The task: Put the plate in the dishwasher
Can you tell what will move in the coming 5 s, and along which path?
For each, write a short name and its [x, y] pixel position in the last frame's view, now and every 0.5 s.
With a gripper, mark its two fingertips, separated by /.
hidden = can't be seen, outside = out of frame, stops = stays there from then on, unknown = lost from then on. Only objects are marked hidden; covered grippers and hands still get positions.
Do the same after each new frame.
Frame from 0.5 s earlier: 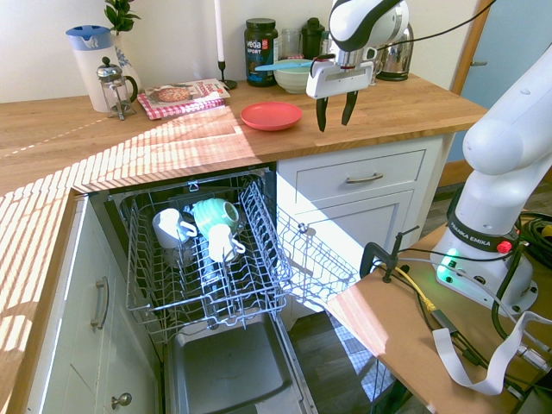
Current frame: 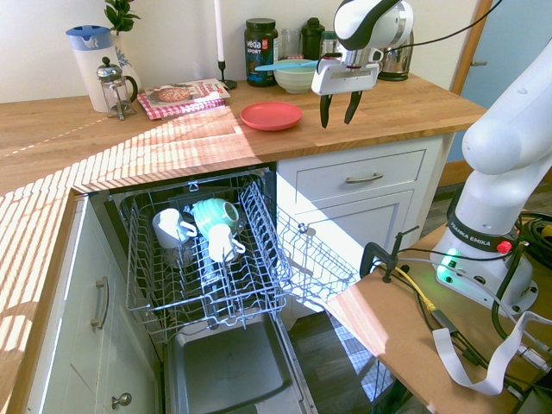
red plate: [271, 116] [271, 116] [271, 116] [270, 116] [268, 117] [268, 117] [263, 117] [221, 109] [179, 101] [172, 155] [177, 226]
robot gripper: [324, 128]/[347, 123] [310, 121]/[331, 121] [295, 115]/[314, 119] [285, 112]/[301, 116] [284, 113]/[296, 114] [287, 111]/[294, 111] [283, 106]/[286, 106] [234, 84]/[237, 83] [185, 62]/[188, 61] [167, 123]/[170, 121] [162, 208]/[165, 206]

